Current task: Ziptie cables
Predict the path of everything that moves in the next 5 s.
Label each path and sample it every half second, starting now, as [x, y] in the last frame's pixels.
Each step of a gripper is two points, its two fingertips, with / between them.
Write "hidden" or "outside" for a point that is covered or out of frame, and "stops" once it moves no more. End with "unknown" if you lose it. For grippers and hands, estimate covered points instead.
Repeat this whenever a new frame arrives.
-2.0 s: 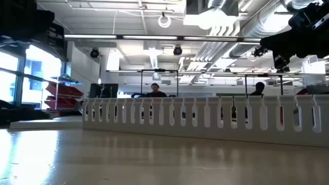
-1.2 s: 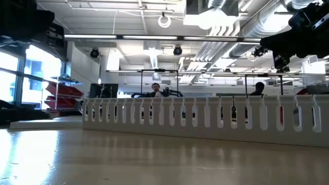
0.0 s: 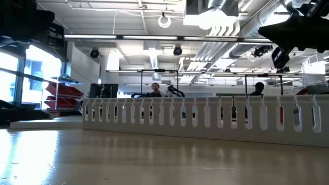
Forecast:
white slotted cable duct: [206, 117] [206, 117] [206, 117] [205, 118] [205, 119] [205, 116] [210, 107] [242, 105] [274, 103] [279, 112] [279, 114]
robot's left gripper: [52, 16]/[52, 16] [54, 17]/[54, 17] [68, 24]/[68, 24] [68, 25]/[68, 25] [68, 25]/[68, 25] [68, 25]/[68, 25] [68, 25]/[68, 25] [68, 26]/[68, 26] [68, 25]/[68, 25] [68, 26]/[68, 26] [77, 31]/[77, 31]
robot's right gripper: [257, 32]/[257, 32] [221, 52]/[221, 52] [206, 66]/[200, 73] [224, 119]/[219, 119] [219, 66]/[213, 77] [235, 120]/[230, 122] [221, 94]/[221, 94] [269, 70]/[269, 70] [275, 104]/[275, 104] [274, 108]/[279, 108] [197, 57]/[204, 64]

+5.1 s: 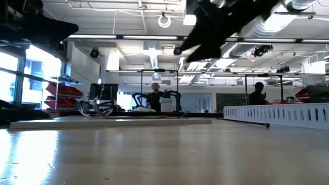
flat white duct cover: [111, 123] [111, 123] [111, 123] [112, 123] [115, 122] [114, 122] [114, 122] [121, 109] [134, 96] [140, 109] [145, 119]
robot's left gripper: [78, 28]/[78, 28] [81, 19]/[81, 19] [82, 20]/[82, 20] [81, 18]/[81, 18] [81, 19]/[81, 19] [81, 20]/[81, 20] stops
robot's right gripper: [178, 51]/[183, 62] [155, 112]/[144, 111] [146, 119]/[136, 115] [142, 131]/[137, 126] [140, 121]/[135, 117] [133, 119]/[128, 115] [133, 145]/[130, 140] [129, 122]/[130, 122] [143, 80]/[143, 81] [153, 83]/[152, 84] [140, 110]/[139, 106]

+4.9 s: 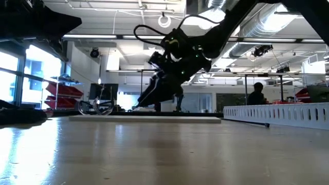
flat white duct cover: [145, 119] [144, 120] [143, 117] [143, 106] [158, 96] [176, 106] [173, 115] [172, 118] stops
robot's left gripper: [81, 21]/[81, 21] [81, 21]/[81, 21] [81, 21]/[81, 21] [81, 20]/[81, 20] [81, 20]/[81, 20] [81, 20]/[81, 20] [81, 20]/[81, 20] [81, 20]/[81, 20] [88, 39]/[88, 38] [95, 71]/[102, 72] [90, 98]/[98, 98]
robot's right gripper: [140, 105]/[138, 101] [141, 130]/[141, 125] [142, 132]/[143, 130] [136, 103]/[136, 105] [151, 95]/[152, 96] [167, 107]/[168, 106] [164, 105]/[166, 103] [155, 94]/[157, 91] [152, 107]/[152, 102] [146, 98]/[149, 97] [146, 98]/[148, 97]

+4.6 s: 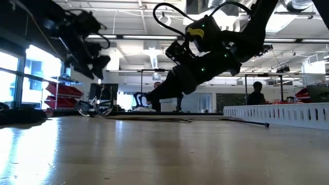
multicolored wire bundle: [136, 118] [136, 118] [136, 116] [132, 93] [132, 68] [150, 61] [168, 54] [179, 58] [182, 68] [188, 64] [192, 61]
robot's left gripper: [94, 79]/[101, 80] [91, 101]/[99, 101] [101, 94]/[102, 94] [119, 34]/[120, 34] outside outside outside outside [202, 7]/[202, 7] [195, 5]/[195, 5] outside
robot's right gripper: [146, 98]/[148, 97] [146, 98]/[148, 97] [145, 98]/[148, 97] [146, 77]/[152, 74] [195, 13]/[196, 15] [216, 11]/[215, 15] [218, 23]/[219, 24] [220, 26]/[221, 28] [219, 29]/[219, 32] [217, 35]/[219, 35] [184, 29]/[196, 32]

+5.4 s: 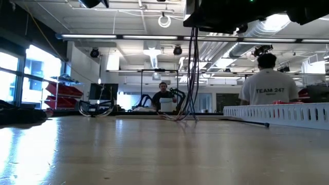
multicolored wire bundle: [194, 60] [198, 58] [202, 51] [184, 51] [174, 71] [172, 98] [172, 114] [172, 116] [176, 118] [177, 119] [178, 120]
robot's left gripper: outside outside outside [118, 12]/[118, 12] [104, 59]/[104, 59] [95, 84]/[95, 84] [91, 107]/[94, 105] [93, 99]/[97, 96] [117, 110]/[119, 109] [102, 124]/[103, 125] [100, 126]/[101, 126]
robot's right gripper: [184, 24]/[198, 28] [180, 54]/[193, 54] [191, 69]/[204, 63] [196, 67]/[206, 55] [201, 89]/[201, 75] [205, 100]/[202, 89] [214, 107]/[209, 94] [219, 97]/[210, 84] [218, 100]/[209, 89] [219, 98]/[212, 87] [252, 69]/[243, 64]

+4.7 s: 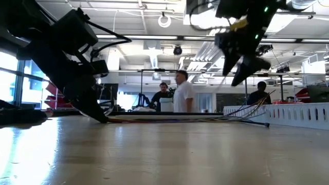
multicolored wire bundle: [177, 120] [179, 120] [180, 119] [178, 119] [177, 120] [177, 120] [181, 112] [186, 110] [190, 114] [190, 114] [184, 117]
black zip tie: [244, 122] [245, 122] [247, 122] [248, 122] [239, 113] [224, 98] [226, 59] [233, 56] [237, 63] [238, 63] [236, 61]
robot's left gripper: [101, 125]/[101, 125] [101, 125]/[101, 125] [115, 97]/[115, 97] [109, 101]/[109, 101] [105, 104]/[106, 103] [104, 103]/[104, 103] [93, 111]/[92, 112] [99, 111]/[99, 112] [108, 115]/[103, 111] [105, 137]/[103, 136] [95, 129]/[94, 129]
robot's right gripper: [233, 85]/[225, 75] [262, 76]/[247, 76] [286, 116]/[260, 111] [270, 129]/[257, 125] [249, 127]/[249, 127] [214, 80]/[214, 80] outside outside outside outside outside

